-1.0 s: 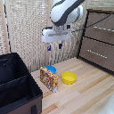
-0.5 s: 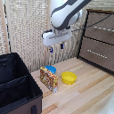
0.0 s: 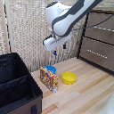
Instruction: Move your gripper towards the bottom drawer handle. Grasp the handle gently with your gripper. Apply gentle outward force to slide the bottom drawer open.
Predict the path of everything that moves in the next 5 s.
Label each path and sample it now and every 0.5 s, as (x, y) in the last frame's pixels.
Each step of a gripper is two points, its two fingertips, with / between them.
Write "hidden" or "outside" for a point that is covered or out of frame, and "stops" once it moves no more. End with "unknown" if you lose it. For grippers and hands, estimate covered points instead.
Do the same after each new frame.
gripper: (64, 48)/(56, 53) (67, 48)/(60, 54) (70, 47)/(64, 55) (74, 44)/(69, 53) (78, 46)/(75, 55) (83, 46)/(80, 55) (90, 45)/(87, 53) (94, 48)/(92, 56) (98, 49)/(96, 57) (101, 50)/(98, 57) (99, 53)/(98, 56)

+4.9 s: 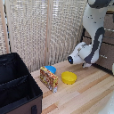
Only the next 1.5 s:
brown fabric drawer with white handle: (101, 54) (100, 55) (98, 56) (93, 58)
gripper: (100, 52)/(98, 57) (98, 53)/(98, 55) (91, 56)/(91, 57) (83, 59)/(83, 60)

